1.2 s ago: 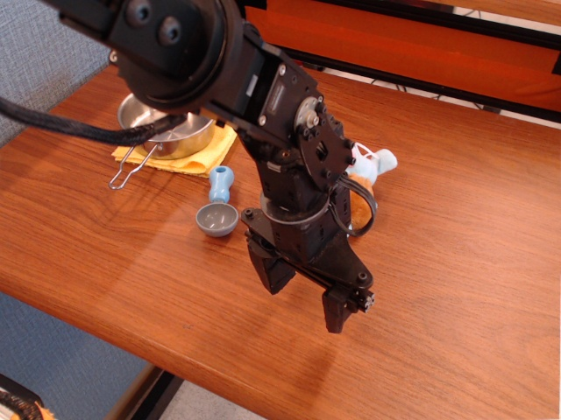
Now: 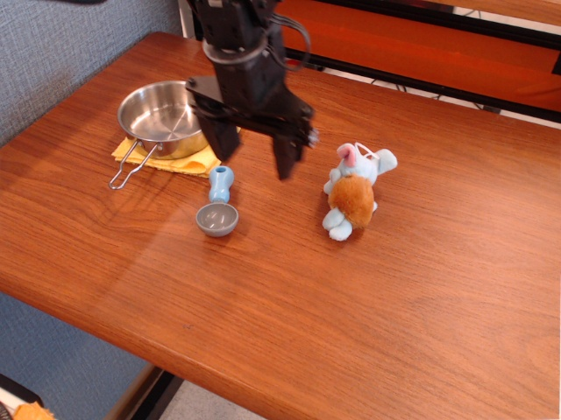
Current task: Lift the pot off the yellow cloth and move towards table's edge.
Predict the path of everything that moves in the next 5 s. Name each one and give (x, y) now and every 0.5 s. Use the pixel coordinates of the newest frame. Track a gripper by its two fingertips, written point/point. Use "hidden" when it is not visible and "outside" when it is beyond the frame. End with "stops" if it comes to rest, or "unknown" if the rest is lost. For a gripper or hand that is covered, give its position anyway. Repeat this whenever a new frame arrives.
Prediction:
steel pot with wire handle: (166, 123) (166, 123) (166, 123) (166, 123) (163, 123) (153, 121) (153, 119) (156, 117) (174, 154) (221, 226) (276, 283)
black robot gripper: (224, 160)/(284, 178) (186, 129)/(243, 144) (164, 114)/(218, 126) (167, 125)/(218, 136) (177, 136)/(215, 147) (185, 136)/(203, 144) (193, 137)/(205, 144) (201, 138)/(212, 144) (222, 174)/(236, 180) (271, 248)/(289, 255) (326, 312)/(344, 318)

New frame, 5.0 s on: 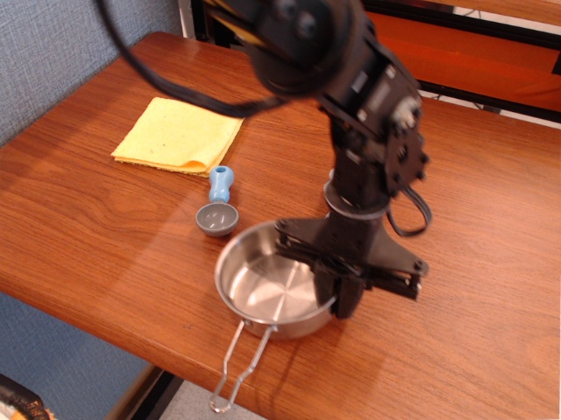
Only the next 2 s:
black robot gripper: (326, 312)/(344, 318) (322, 318)/(354, 329) (301, 290)/(373, 307) (227, 243)/(296, 260) (154, 197)/(218, 213)

